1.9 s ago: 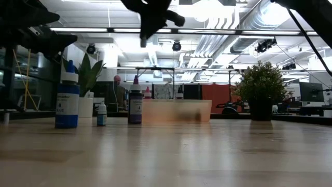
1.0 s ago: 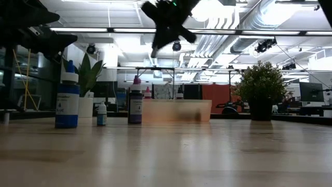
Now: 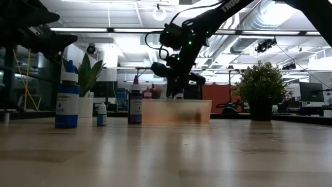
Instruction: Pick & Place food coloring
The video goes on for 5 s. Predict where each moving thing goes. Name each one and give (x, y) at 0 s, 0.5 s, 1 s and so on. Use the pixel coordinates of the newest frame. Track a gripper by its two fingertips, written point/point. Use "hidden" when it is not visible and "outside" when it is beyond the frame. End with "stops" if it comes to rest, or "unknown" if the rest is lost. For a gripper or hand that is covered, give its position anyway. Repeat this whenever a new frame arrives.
robot's right gripper: (167, 95)/(170, 96) (169, 101)/(172, 101) (171, 103)/(174, 103) (172, 105)/(175, 106) (172, 106)/(175, 107) (169, 106)/(177, 107) (167, 103)/(174, 104) (154, 70)/(160, 72) (138, 17)/(142, 22) (161, 35)/(161, 39) (151, 60)/(149, 63)

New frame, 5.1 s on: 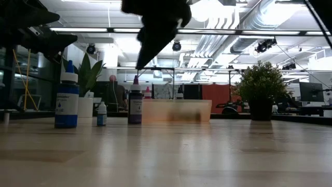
robot's right gripper: (142, 66)/(140, 68) (103, 90)/(104, 89) (105, 101)/(108, 100) (99, 106)/(104, 105) (96, 107)/(101, 106) (101, 110)/(105, 109) (99, 109)/(104, 109) (101, 111)/(105, 110) (105, 113)/(109, 112) (101, 104)/(108, 103) (103, 104)/(110, 102)

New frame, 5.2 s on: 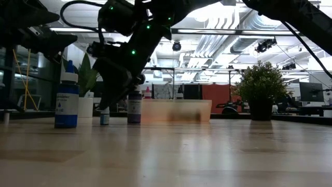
small teal dropper bottle: (105, 114) (105, 114) (105, 114) (105, 114) (107, 111) (109, 110) (113, 109) (123, 92) (137, 82) (148, 92) (160, 102)
robot's right gripper: (102, 109)/(109, 107) (100, 110)/(107, 108) (102, 112)/(106, 110) (104, 112)/(105, 111) (107, 100)/(107, 100) (107, 98)/(108, 98) (110, 96)/(110, 96) (118, 80)/(118, 80) (139, 73)/(139, 73) (152, 92)/(153, 92) (158, 96)/(159, 96)

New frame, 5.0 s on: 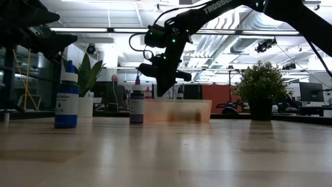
robot's right gripper: (158, 96)/(159, 96) (164, 97)/(165, 97) (166, 100)/(166, 100) (170, 104)/(170, 104) (169, 105)/(171, 105) (167, 105)/(171, 105) (163, 99)/(168, 99) (163, 75)/(167, 75) (158, 39)/(162, 41) (159, 23)/(160, 26) (149, 28)/(150, 34)

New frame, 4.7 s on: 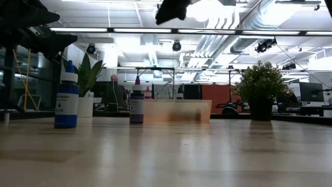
purple food coloring bottle: (137, 102) (137, 102) (137, 102) (137, 102) (137, 102) (137, 102) (132, 90) (127, 54) (130, 34) (136, 22) (145, 30)
robot's right gripper: (157, 20)/(157, 24) (145, 39)/(146, 45) (135, 71)/(137, 74) (134, 85)/(138, 88) (134, 88)/(137, 90) (134, 88)/(136, 89) (130, 79)/(132, 81) (128, 39)/(129, 43) (133, 17)/(132, 21) (140, 3)/(139, 7) (148, 16)/(148, 19)

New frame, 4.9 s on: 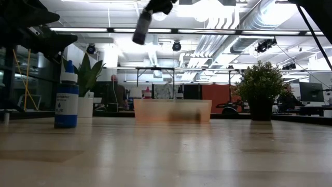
purple food coloring bottle: (143, 25) (154, 48) (162, 75) (163, 98) (163, 103) stops
robot's right gripper: (146, 8)/(145, 12) (158, 34)/(159, 35) (162, 64)/(166, 65) (161, 88)/(165, 88) (159, 95)/(164, 95) (158, 96)/(165, 96) (164, 84)/(170, 83) (145, 29)/(149, 33) outside outside/(123, 1) (103, 28)/(105, 36)

